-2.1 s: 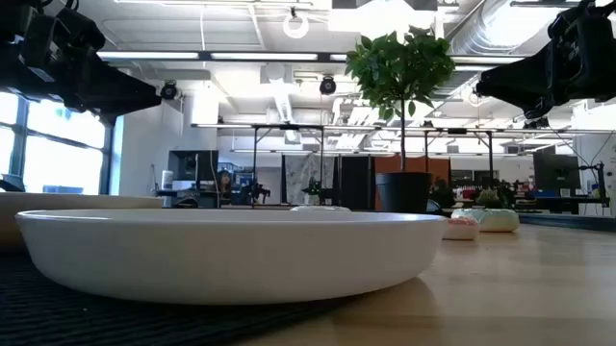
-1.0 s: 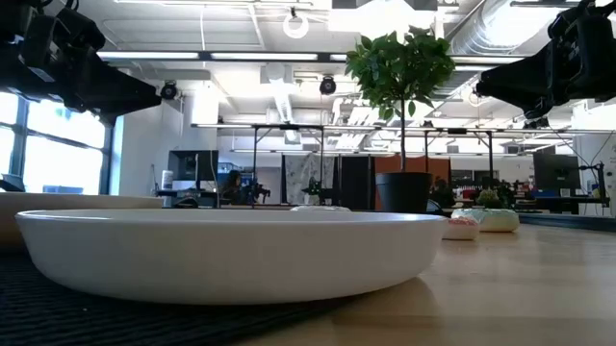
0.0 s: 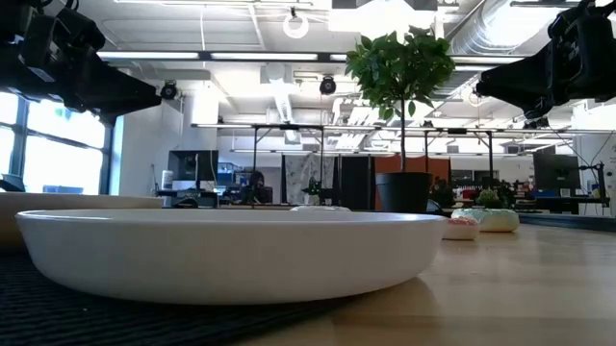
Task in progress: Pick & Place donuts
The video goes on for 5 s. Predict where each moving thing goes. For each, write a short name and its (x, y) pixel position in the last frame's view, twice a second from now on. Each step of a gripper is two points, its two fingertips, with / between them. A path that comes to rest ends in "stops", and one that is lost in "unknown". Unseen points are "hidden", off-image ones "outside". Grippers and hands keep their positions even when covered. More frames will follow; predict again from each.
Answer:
robot's left gripper: (160, 102)/(154, 94) (160, 102)/(154, 94) (160, 102)/(154, 94) (160, 102)/(154, 94) (160, 102)/(154, 94) (163, 90)/(159, 82) (164, 69)/(165, 59) (153, 44)/(155, 37) (155, 51)/(155, 45) stops
robot's right gripper: (481, 79)/(477, 88) (481, 79)/(477, 88) (481, 78)/(477, 88) (481, 78)/(477, 88) (481, 78)/(477, 88) (481, 79)/(477, 88) (481, 79)/(477, 88) (481, 79)/(477, 88) (486, 70)/(478, 79) (489, 72)/(479, 81) (478, 58)/(478, 69)

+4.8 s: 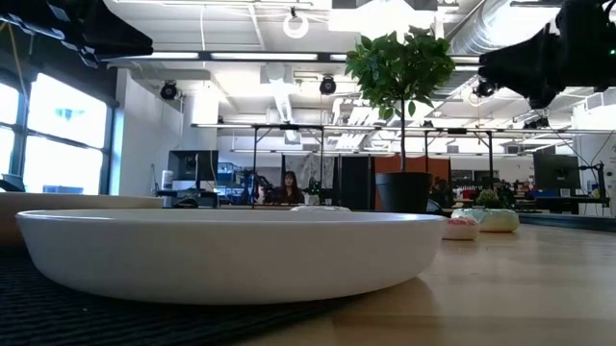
white-iced donut: hidden hidden hidden hidden hidden (204, 184) (160, 163) hidden hidden hidden hidden
robot's left gripper: (155, 49)/(155, 42) (157, 55)/(158, 46) (174, 77)/(181, 68) (173, 171)/(188, 174) (185, 216)/(200, 222) (195, 206)/(196, 207) (163, 154)/(163, 153) (68, 203)/(70, 203) (77, 195)/(79, 192) (199, 152)/(209, 154) (274, 185)/(286, 185)
robot's right gripper: (479, 62)/(478, 73) (466, 36)/(465, 47) (425, 111)/(422, 116) (394, 103)/(392, 108) (389, 110)/(389, 111) (389, 111)/(389, 112) (389, 112)/(389, 113) (387, 106)/(387, 109) (386, 99)/(384, 103) (383, 90)/(381, 95) (383, 91)/(381, 96)

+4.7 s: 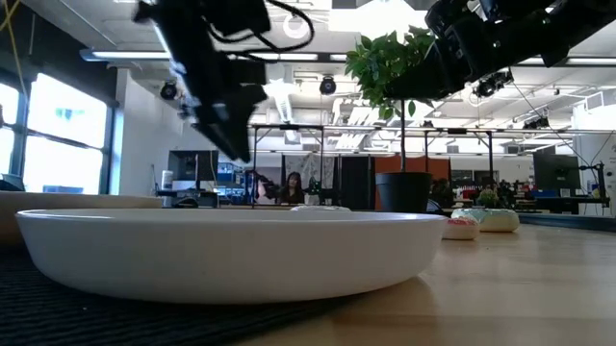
golden-brown donut: hidden hidden hidden (200, 182) (77, 174) (6, 193) hidden hidden hidden hidden hidden
robot's left gripper: (238, 157)/(250, 160) (276, 206)/(288, 208) (275, 214)/(276, 214) (215, 158)/(216, 158) (75, 145)/(76, 145) (10, 200)/(11, 201) (18, 201)/(26, 210) (82, 133)/(92, 137) (180, 117)/(191, 116) (246, 138)/(257, 141) (243, 142)/(253, 147)
robot's right gripper: (383, 90)/(381, 95) (383, 91)/(381, 96) (384, 92)/(381, 97) (389, 103)/(386, 107) (389, 103)/(386, 107) (387, 98)/(384, 103) (385, 88)/(382, 95) (385, 64)/(379, 76) outside/(430, 5) (471, 151)/(462, 157) (458, 231)/(453, 229)

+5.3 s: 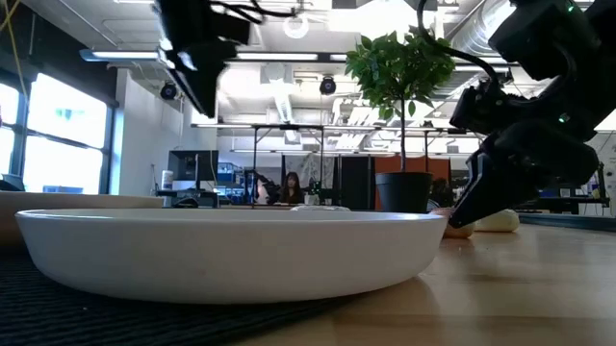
pink donut with red drizzle: (451, 223) (360, 95) (175, 108) (95, 178) hidden hidden hidden hidden hidden hidden hidden
robot's left gripper: (208, 112)/(216, 117) (173, 82)/(182, 89) (170, 79)/(178, 85) (168, 81)/(177, 87) (166, 82)/(176, 88) (166, 82)/(176, 87) (168, 82)/(178, 88) (249, 87)/(257, 81) (356, 129)/(371, 122) (377, 180)/(392, 177) (376, 211)/(390, 211)
robot's right gripper: (451, 227)/(449, 226) (362, 84)/(363, 87) (157, 82)/(159, 83) (71, 183)/(76, 184) (67, 183)/(87, 184) (58, 167)/(91, 168) (157, 106)/(171, 107) (380, 29)/(381, 36) (457, 15)/(458, 24) stops

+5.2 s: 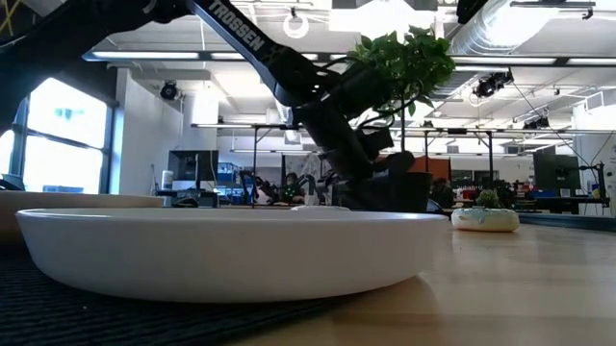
pale green donut: hidden hidden (341, 166) (209, 96) (55, 146) hidden hidden hidden hidden hidden hidden
robot's left gripper: (378, 216)/(386, 216) (381, 217)/(381, 217) (343, 166)/(343, 166) (225, 80)/(225, 80) (18, 130)/(18, 130) outside outside (31, 160)/(22, 151) (71, 145)/(67, 135) (176, 150)/(181, 148) (246, 145)/(252, 138)
robot's right gripper: (458, 20)/(459, 26) (458, 20)/(459, 26) (458, 19)/(459, 26) (456, 19)/(458, 25) (441, 13)/(444, 20) (437, 12)/(440, 19) (435, 10)/(437, 17) outside/(487, 18) outside outside outside

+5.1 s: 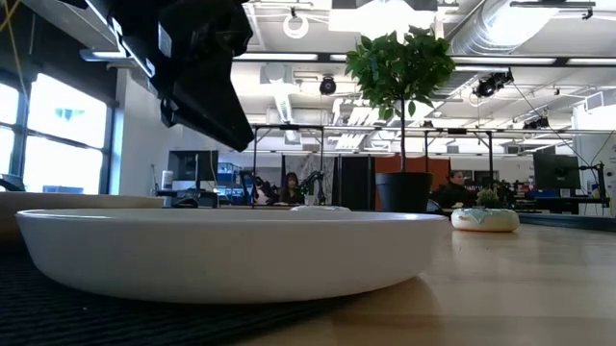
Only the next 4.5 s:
yellow sprinkled donut: hidden hidden hidden hidden (308, 98) (176, 122) (137, 145) (130, 168) (122, 190) (120, 194)
robot's left gripper: (246, 145)/(252, 138) (241, 148)/(247, 139) (242, 147)/(247, 139) (237, 139)/(244, 129) (182, 95)/(185, 80) (161, 29)/(161, 11) (162, 24)/(162, 6) (161, 25)/(161, 7) (162, 34)/(163, 16) (199, 99)/(206, 90)
robot's right gripper: outside outside outside (451, 138)/(450, 139) (334, 95)/(335, 95) (177, 100)/(177, 100) (131, 169)/(133, 170) (133, 180)/(148, 187) (289, 129)/(294, 134) (485, 89)/(481, 94)

